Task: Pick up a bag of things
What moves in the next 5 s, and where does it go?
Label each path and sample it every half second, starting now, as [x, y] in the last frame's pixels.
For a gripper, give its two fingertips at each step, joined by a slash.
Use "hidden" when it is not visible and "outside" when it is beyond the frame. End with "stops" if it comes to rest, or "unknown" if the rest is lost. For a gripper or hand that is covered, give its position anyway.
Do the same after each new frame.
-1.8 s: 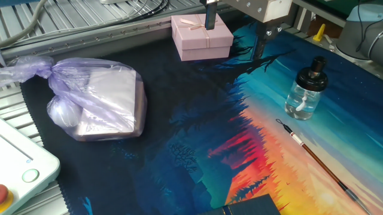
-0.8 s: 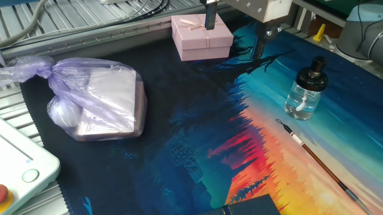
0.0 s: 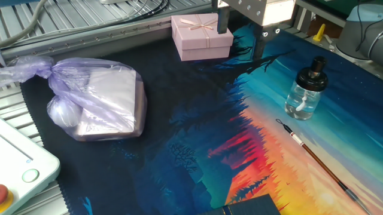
robot gripper: [221, 33]/[257, 58] [226, 36]/[252, 56] [231, 40]/[246, 52] [233, 44]/[241, 49] [234, 45]/[239, 49] [235, 46]/[241, 49] [236, 48]/[242, 51] [227, 52]/[231, 55] [209, 57]/[213, 60] [179, 62]/[183, 65] [164, 65]/[169, 69]

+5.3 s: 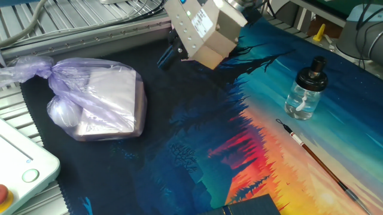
robot gripper: [159, 65]/[163, 69] [166, 75]/[171, 78] [172, 82]/[177, 85] [175, 80]/[180, 84] [179, 77]/[184, 80] [185, 76]/[189, 79] [178, 71]/[183, 75] [167, 72]/[172, 76] [156, 75]/[160, 78] [138, 71]/[142, 74] [112, 64]/[116, 67]

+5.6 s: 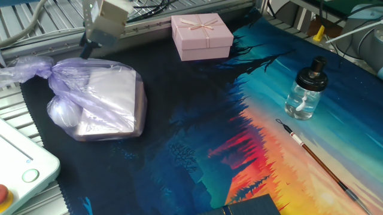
robot gripper: [81, 56]/[85, 59] [77, 57]/[81, 60] [72, 58]/[75, 61] [72, 57]/[75, 60] [79, 53]/[82, 56] [74, 58]/[77, 61] [67, 65]/[70, 67] [61, 71]/[63, 73] [52, 71]/[54, 74] [48, 75]/[50, 77] [47, 82]/[49, 84]

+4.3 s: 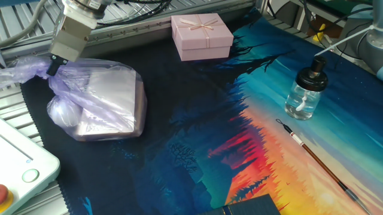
purple plastic bag of items: [92, 98] [92, 99] [92, 100] [92, 100] [92, 101] [92, 101] [92, 102] [90, 100] [89, 99] [88, 99] [84, 96]
robot gripper: [49, 73]/[51, 75] [46, 78]/[48, 80] [49, 88]/[51, 91] [47, 91]/[49, 93] [45, 93]/[47, 96] [46, 96]/[48, 99] [51, 99]/[53, 102] [50, 94]/[52, 97] [49, 90]/[51, 92] [48, 86]/[50, 88] [35, 76]/[37, 79]

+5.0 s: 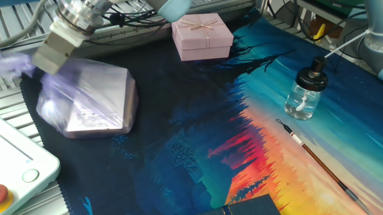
purple plastic bag of items: [84, 96] [80, 93] [76, 91] [71, 87] [67, 81] [68, 78] [69, 76] [71, 76] stops
robot gripper: [35, 76]/[37, 79] [27, 68]/[29, 71] [23, 59]/[26, 62] [21, 45]/[24, 48] [22, 33]/[25, 36] [31, 31]/[34, 34] [40, 29]/[43, 32] [44, 28]/[47, 31] [45, 29]/[48, 32] [53, 35]/[56, 39] [47, 32]/[50, 36]

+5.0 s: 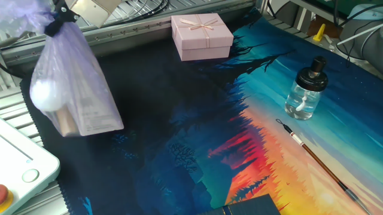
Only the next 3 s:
purple plastic bag of items: [72, 78] [64, 82] [74, 72] [75, 61] stops
robot gripper: [47, 32]/[50, 36] [42, 30]/[46, 33] [44, 12]/[48, 15] outside outside outside outside

